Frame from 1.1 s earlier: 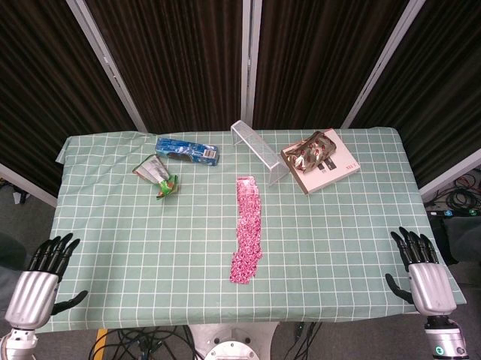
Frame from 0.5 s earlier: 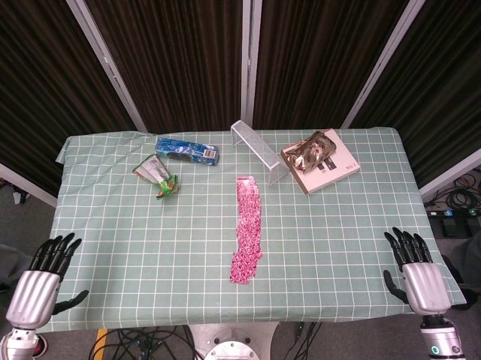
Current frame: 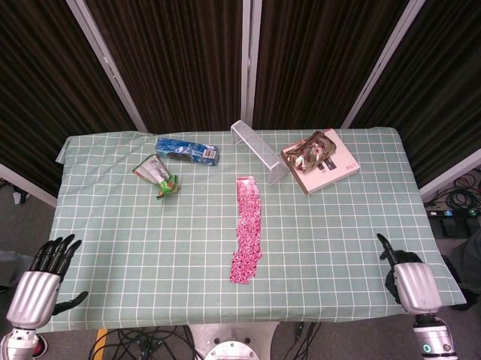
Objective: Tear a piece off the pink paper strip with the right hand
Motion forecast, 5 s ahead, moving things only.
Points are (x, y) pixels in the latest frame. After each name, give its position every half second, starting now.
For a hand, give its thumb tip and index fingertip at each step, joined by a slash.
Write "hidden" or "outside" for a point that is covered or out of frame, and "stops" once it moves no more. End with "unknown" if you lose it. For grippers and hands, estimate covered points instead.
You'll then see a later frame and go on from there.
pink patterned card: (240, 268) (240, 268) (240, 268) (240, 268) (240, 268) (243, 268) (252, 265) (274, 260) (295, 256) stops
pink patterned card: (243, 264) (243, 264) (243, 264) (243, 264) (243, 264) (246, 263) (252, 262) (259, 259) stops
left robot hand: (87, 292)/(80, 241) (83, 292)/(76, 240) (75, 292)/(65, 238) (71, 291)/(60, 238) (69, 291)/(57, 238) (67, 290)/(55, 237) (66, 290)/(53, 237) (69, 291)/(59, 238) (75, 292)/(66, 238) stops
right robot hand: (390, 273)/(378, 235) (328, 283)/(307, 254) (274, 282)/(256, 263) (262, 278)/(247, 258) (259, 279)/(246, 260) (257, 280)/(246, 263) (264, 279)/(253, 262) (289, 274)/(278, 256) (315, 268)/(306, 248) (317, 265)/(307, 246) (308, 271)/(298, 253)

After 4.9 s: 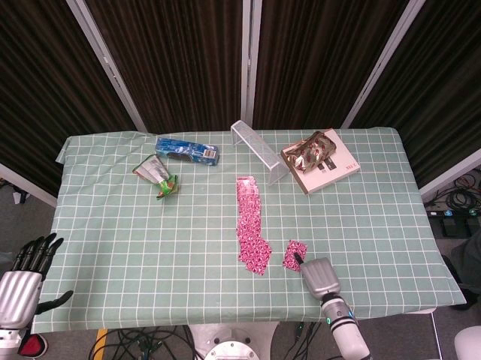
pink patterned card: (295, 256) (306, 251) (309, 250) (309, 249) (315, 245) (331, 240) stops
pink patterned card: (259, 259) (259, 259) (259, 259) (259, 259) (259, 259) (259, 259) (259, 259) (259, 259) (262, 257) (286, 256) (304, 258)
right robot hand: (306, 272)/(295, 254) (316, 268)/(308, 249) (333, 265)/(324, 246) (320, 268)/(309, 248) (323, 266)/(314, 247) (336, 259)/(329, 239) (290, 268)/(277, 249) (274, 272)/(262, 255) (277, 272)/(266, 254) (301, 272)/(289, 254) (319, 274)/(308, 255)

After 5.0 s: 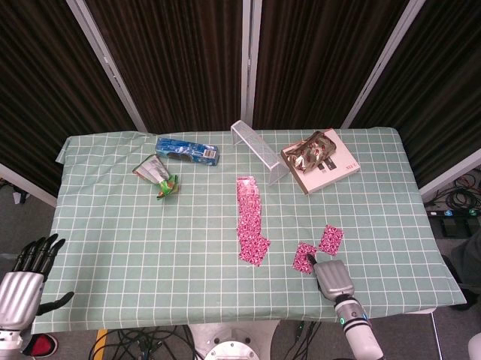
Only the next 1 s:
left robot hand: (73, 293)/(64, 240) (74, 292)/(65, 238) (82, 292)/(74, 238)
right robot hand: (319, 274)/(308, 255) (323, 259)/(307, 232) (386, 265)/(386, 215)

